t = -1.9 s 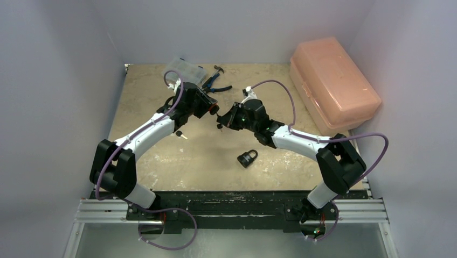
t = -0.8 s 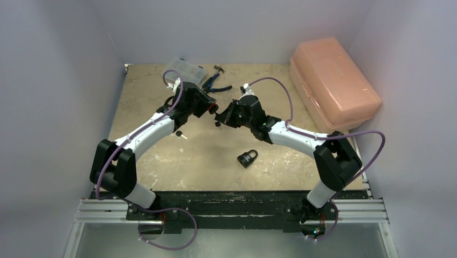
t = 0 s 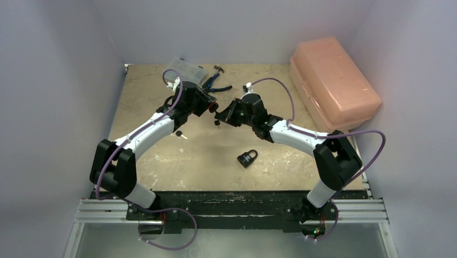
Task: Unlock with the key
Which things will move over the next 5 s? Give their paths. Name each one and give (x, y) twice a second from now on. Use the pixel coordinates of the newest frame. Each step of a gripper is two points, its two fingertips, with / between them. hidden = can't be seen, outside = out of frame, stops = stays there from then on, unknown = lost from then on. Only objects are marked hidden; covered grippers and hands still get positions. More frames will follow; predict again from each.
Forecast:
orange padlock: (210, 105) (211, 104) (211, 104) (211, 103) (212, 103) (212, 102) (212, 100) (213, 97) (214, 96) (221, 113) (219, 131)
black-headed keys on a ring: (216, 118) (218, 117) (218, 117) (218, 116) (218, 116) (218, 114) (218, 112) (219, 109) (220, 108) (227, 126) (228, 142)
robot's left gripper: (209, 106)/(215, 100) (210, 106)/(216, 100) (210, 106)/(216, 100) (211, 106)/(216, 100) (212, 106)/(217, 100) (212, 106)/(217, 100) (212, 103)/(217, 97) (213, 98)/(218, 92) (214, 98)/(219, 92) (220, 114)/(226, 109) (216, 134)/(222, 128)
robot's right gripper: (217, 116)/(218, 116) (219, 115)/(219, 115) (219, 115)/(219, 115) (219, 115)/(219, 115) (220, 113)/(220, 113) (219, 113)/(219, 113) (219, 109)/(219, 109) (221, 104)/(221, 104) (220, 104)/(221, 104) (228, 122)/(228, 122) (227, 140)/(227, 140)

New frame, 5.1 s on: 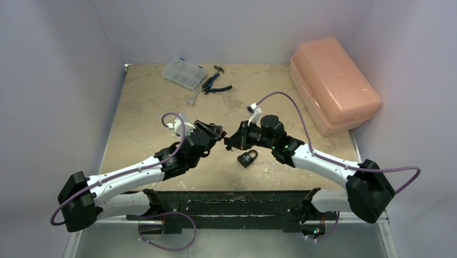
black-headed keys on a ring: (228, 144) (228, 147) (230, 152) (229, 153) (228, 152) (229, 151) (229, 150) (232, 153) (234, 153) stops
robot's left gripper: (216, 135)/(221, 129) (215, 138)/(221, 133) (218, 142)/(224, 136) (218, 142)/(223, 136) (217, 142)/(223, 136) (216, 142)/(221, 136) (211, 138)/(227, 132) (197, 132)/(208, 143) (214, 135)/(223, 151) (220, 133)/(226, 146) (223, 134)/(228, 144)

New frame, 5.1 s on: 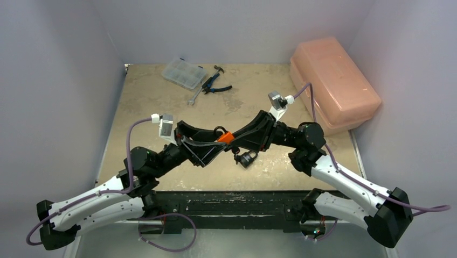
black-headed keys on a ring: (236, 155) (236, 155) (234, 153) (231, 146) (231, 145) (231, 147) (231, 145) (231, 144) (230, 145) (230, 147) (231, 151)
robot's left gripper: (223, 133)/(227, 143) (226, 135)/(228, 138) (226, 136)/(227, 138) (224, 134)/(226, 135) (224, 132)/(226, 133) (223, 131)/(226, 132) (224, 131)/(226, 132) (224, 131)/(226, 131) (223, 132)/(225, 132) (222, 133)/(224, 134) (224, 136)/(226, 138)
robot's right gripper: (231, 140)/(230, 137) (231, 139)/(229, 136) (232, 141)/(231, 132) (237, 136)/(244, 126) (226, 147)/(236, 134) (227, 144)/(235, 135) (226, 144)/(232, 137) (226, 143)/(230, 139) (225, 144)/(229, 140) (224, 146)/(226, 142) (225, 150)/(227, 145)

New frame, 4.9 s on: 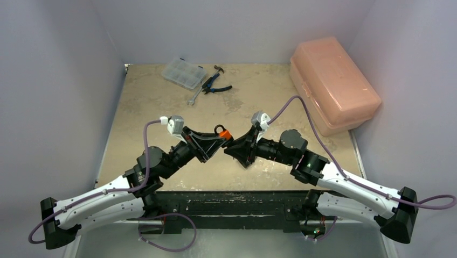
orange padlock: (224, 133) (224, 137) (224, 140) (224, 145) (224, 148) (225, 153) stops
black-headed keys on a ring: (231, 150) (231, 155) (230, 157) (229, 162) (229, 165) (228, 169) stops
robot's left gripper: (223, 136)/(226, 138) (225, 140)/(227, 143) (226, 143)/(227, 146) (224, 147)/(226, 150) (225, 150)/(226, 153) (226, 154)/(227, 157) (220, 142)/(227, 157) (222, 140)/(227, 146) (216, 139)/(222, 146) (216, 138)/(222, 144) (227, 137)/(233, 143)
robot's right gripper: (224, 150)/(227, 145) (224, 154)/(226, 150) (223, 159)/(224, 154) (225, 170)/(224, 153) (225, 173)/(224, 156) (223, 166)/(223, 160) stops

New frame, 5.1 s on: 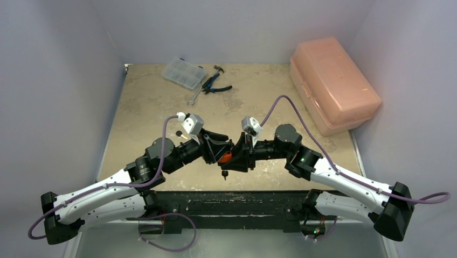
orange padlock: (226, 155) (225, 153) (225, 153) (227, 153) (228, 153) (226, 158) (226, 159) (223, 151) (218, 141) (215, 131) (212, 118)
black-headed keys on a ring: (225, 171) (227, 170) (226, 169) (226, 170) (226, 170) (226, 173) (228, 175) (224, 169) (219, 159) (216, 148) (212, 136)
robot's left gripper: (228, 137)/(233, 143) (216, 138)/(221, 144) (219, 135)/(224, 141) (229, 140)/(235, 147) (235, 143)/(237, 145) (230, 149)/(231, 151) (231, 155)/(232, 158) (217, 136)/(226, 163) (183, 121)/(205, 135) (176, 119)/(200, 130) (176, 117)/(200, 127)
robot's right gripper: (221, 166)/(221, 160) (222, 166)/(222, 160) (222, 166)/(222, 160) (222, 164)/(222, 158) (222, 164)/(222, 158) (222, 168)/(222, 162) (224, 173)/(222, 167) (222, 165)/(222, 159) (215, 149)/(218, 147) (212, 138)/(216, 138) (208, 124)/(212, 125)

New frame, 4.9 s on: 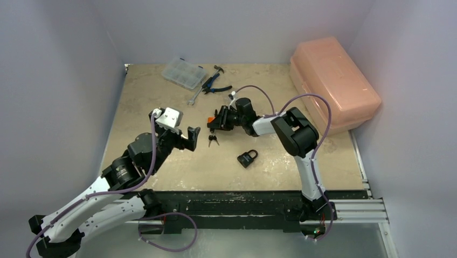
orange padlock: (212, 119) (207, 111) stops
black-headed keys on a ring: (213, 138) (210, 126) stops
black padlock: (247, 158) (247, 158) (247, 158) (247, 158) (246, 158) (245, 157) (238, 151) (232, 144) stops
robot's left gripper: (176, 117)/(199, 127) (177, 117)/(200, 127) (177, 117)/(200, 127) (178, 117)/(202, 128) (178, 117)/(201, 128) (178, 117)/(201, 128) (177, 117)/(201, 128) (178, 117)/(201, 128) (176, 117)/(200, 126) (153, 116)/(180, 118) (145, 116)/(172, 115)
robot's right gripper: (209, 126)/(212, 127) (210, 110)/(219, 115) (220, 111)/(230, 113) (237, 122)/(254, 128) (242, 143)/(260, 152) (237, 155)/(255, 163) (233, 148)/(243, 150) (223, 141)/(242, 140) (221, 133)/(241, 129) (197, 126)/(214, 118) (174, 134)/(186, 123)

